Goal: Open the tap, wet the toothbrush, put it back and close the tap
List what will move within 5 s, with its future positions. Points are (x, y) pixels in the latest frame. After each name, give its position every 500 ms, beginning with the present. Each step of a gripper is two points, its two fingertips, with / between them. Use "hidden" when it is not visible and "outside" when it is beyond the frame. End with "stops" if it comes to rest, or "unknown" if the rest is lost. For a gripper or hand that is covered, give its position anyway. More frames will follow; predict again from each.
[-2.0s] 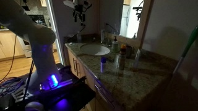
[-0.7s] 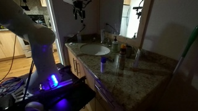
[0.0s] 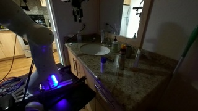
gripper: (80, 22)/(76, 21) (79, 22)/(75, 21) (89, 31)/(85, 30) (90, 30)/(87, 29) (97, 36)/(92, 34) (102, 35)/(97, 34) (106, 34)/(101, 32) (109, 32)/(102, 29) (101, 33)/(95, 31) (101, 34)/(95, 32) (103, 38)/(98, 36)

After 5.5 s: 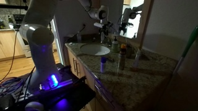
gripper: (105, 38)/(100, 36) (106, 38)/(102, 36) (106, 38)/(101, 36) (105, 39)/(102, 38) (105, 39)/(103, 38) (107, 35)/(105, 34) (107, 28)/(104, 27) (101, 18)/(96, 16) (106, 21)/(102, 19) (113, 22)/(110, 19) (119, 31)/(118, 27)

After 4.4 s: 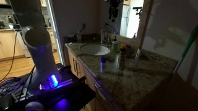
gripper: (113, 22)/(110, 19) (116, 29)/(115, 26) (120, 32)/(120, 28) (122, 40)/(124, 37) (120, 43)/(124, 42) (122, 41)/(128, 40) (124, 42)/(130, 40) (124, 44)/(130, 42) (124, 44)/(127, 43) (125, 44)/(125, 44) (126, 42)/(126, 42)

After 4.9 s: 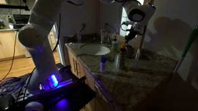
blue toothbrush: (128, 47) (126, 37) (123, 27) (115, 28) (120, 38) (124, 47) (127, 53) (128, 56) (129, 57) stops
metal cup: (129, 51) (137, 56) (144, 60) (149, 62) (153, 62) (155, 62) (155, 62) (154, 61) (151, 62) stops
gripper: (126, 43)/(126, 43) (127, 33)/(128, 33) (120, 24)/(120, 23) (109, 23)/(110, 23) (111, 33)/(111, 33) (120, 45)/(120, 45) (121, 51)/(121, 51) (124, 55)/(126, 53) (128, 55)/(130, 52) (128, 57)/(130, 54) (127, 57)/(130, 54)

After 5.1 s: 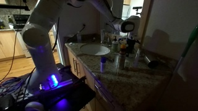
blue toothbrush: (129, 57) (129, 57) (129, 57) (129, 57) (129, 57) (129, 57) (129, 57) (129, 57) (129, 57) (129, 56) (131, 53)
gripper: (127, 56)/(130, 53) (127, 56)/(130, 53) (127, 56)/(131, 53) (127, 55)/(131, 52) (133, 48)/(136, 44) (134, 46)/(136, 42) (130, 54)/(133, 51) (129, 59)/(131, 56) (130, 58)/(132, 56) (131, 57)/(131, 57) (137, 53)/(137, 52)

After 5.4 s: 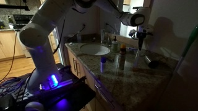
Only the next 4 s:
blue toothbrush: (135, 49) (133, 48) (130, 51) (125, 55) (117, 52) (110, 49) (102, 49) (99, 47) (100, 44)
gripper: (139, 50)/(139, 50) (138, 49)/(138, 49) (138, 51)/(137, 50) (132, 56)/(131, 56) (126, 51)/(126, 51) (121, 47)/(120, 47) (106, 51)/(106, 51) (106, 49)/(106, 49) (105, 46)/(105, 46)

